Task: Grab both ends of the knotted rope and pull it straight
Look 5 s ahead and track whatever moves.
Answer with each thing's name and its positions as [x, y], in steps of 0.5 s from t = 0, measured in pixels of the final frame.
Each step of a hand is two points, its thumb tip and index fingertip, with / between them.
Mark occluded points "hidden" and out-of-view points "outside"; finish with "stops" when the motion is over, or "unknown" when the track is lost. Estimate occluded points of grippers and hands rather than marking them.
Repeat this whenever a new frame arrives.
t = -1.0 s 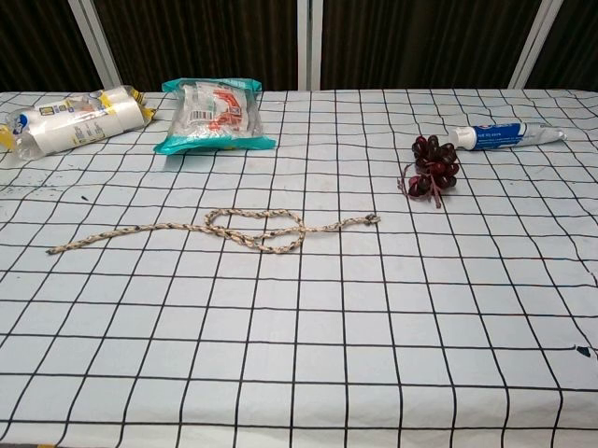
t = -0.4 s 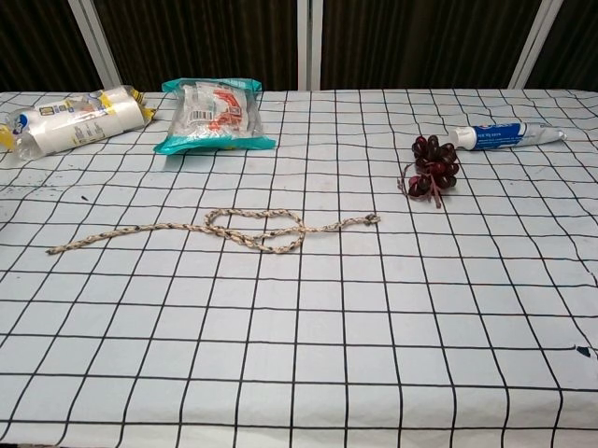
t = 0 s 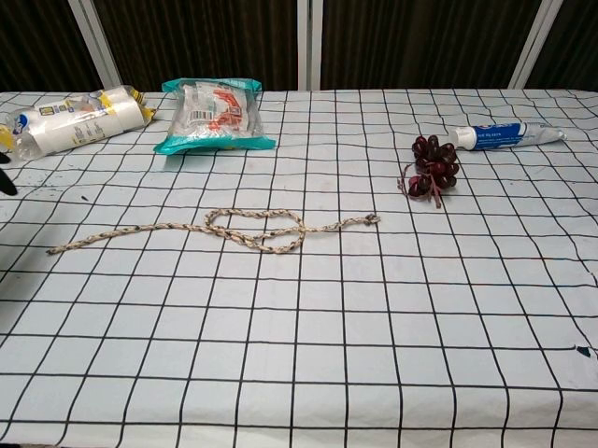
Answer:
left robot hand: [0, 268]/[15, 193] [70, 266]/[88, 212] [85, 259]/[93, 219] [87, 248]/[91, 229] [85, 245]/[81, 238] [86, 245]/[82, 237] [90, 240]/[85, 233] [96, 235]/[91, 228] [94, 239]/[90, 232] [93, 238]/[89, 231] [90, 237]/[85, 231]
right robot hand: outside [563, 190]/[522, 67] [538, 197]/[498, 77] [541, 195]/[503, 77] [538, 197]/[501, 81] [535, 198]/[497, 84] [517, 207]/[475, 99] [445, 232]/[394, 160] [386, 236]/[354, 202] [360, 234]/[342, 213] [344, 231]/[336, 219]

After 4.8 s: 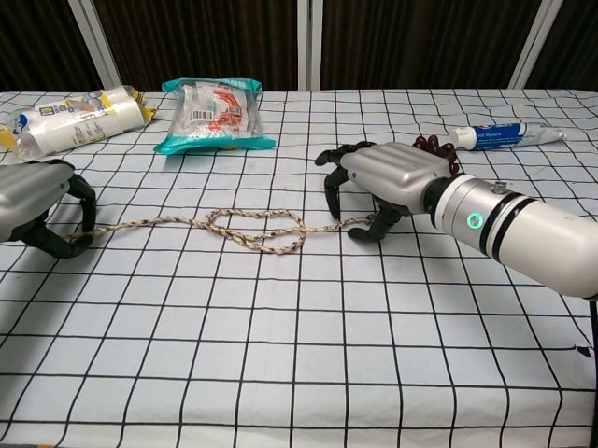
beige braided rope: [232, 229] [230, 229] [229, 230] [229, 230] [229, 230] [228, 229] [235, 227] [259, 229] [300, 240] [302, 246] [301, 257]
left robot hand: [92, 237]/[87, 231] [87, 236]/[82, 231] [84, 236]/[80, 231] [83, 237]/[79, 232] [83, 237]/[79, 232] [82, 235]/[77, 230] [74, 229]/[70, 224] [50, 219]/[46, 213] [0, 223]/[0, 215] [0, 242]/[0, 234] [0, 253]/[0, 245]
right robot hand: [348, 232]/[337, 218] [339, 229]/[333, 221] [337, 228]/[333, 222] [339, 227]/[335, 221] [340, 226]/[337, 220] [341, 223]/[338, 217] [364, 210]/[361, 204] [442, 196]/[438, 188] [577, 216]/[575, 207] [596, 248]/[596, 238] [596, 267]/[596, 257]

